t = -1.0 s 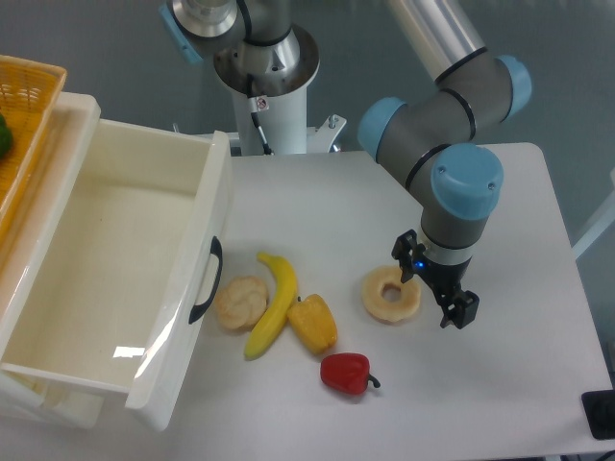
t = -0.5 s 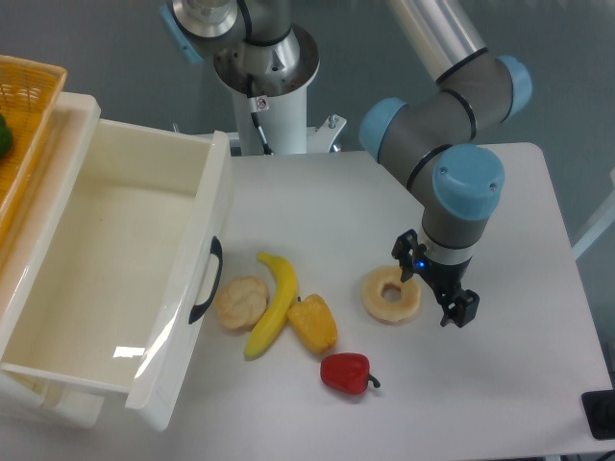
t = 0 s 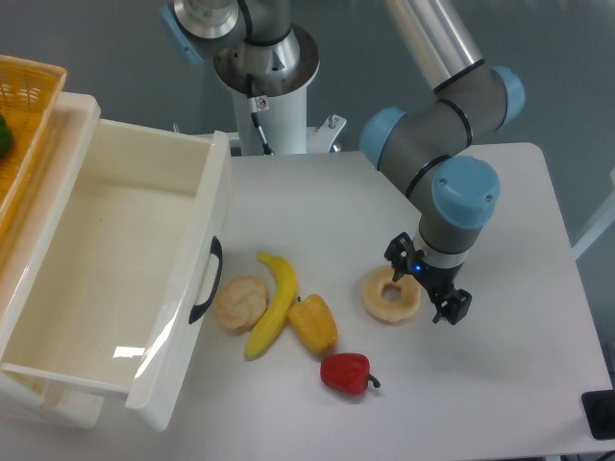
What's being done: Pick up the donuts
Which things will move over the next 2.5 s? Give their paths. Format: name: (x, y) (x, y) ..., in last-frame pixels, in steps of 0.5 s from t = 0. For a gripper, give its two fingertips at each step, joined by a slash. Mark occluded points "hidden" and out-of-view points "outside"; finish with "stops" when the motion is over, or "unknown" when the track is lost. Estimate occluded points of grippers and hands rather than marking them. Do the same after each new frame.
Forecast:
tan ring donut: (391, 295) (391, 295) (391, 295) (391, 297) (407, 304) (434, 313)
gripper: (437, 317)/(400, 279) (431, 321)/(396, 283) (423, 328)/(389, 292) (413, 320)/(396, 300) (408, 311)/(408, 311) (454, 323)/(454, 323)

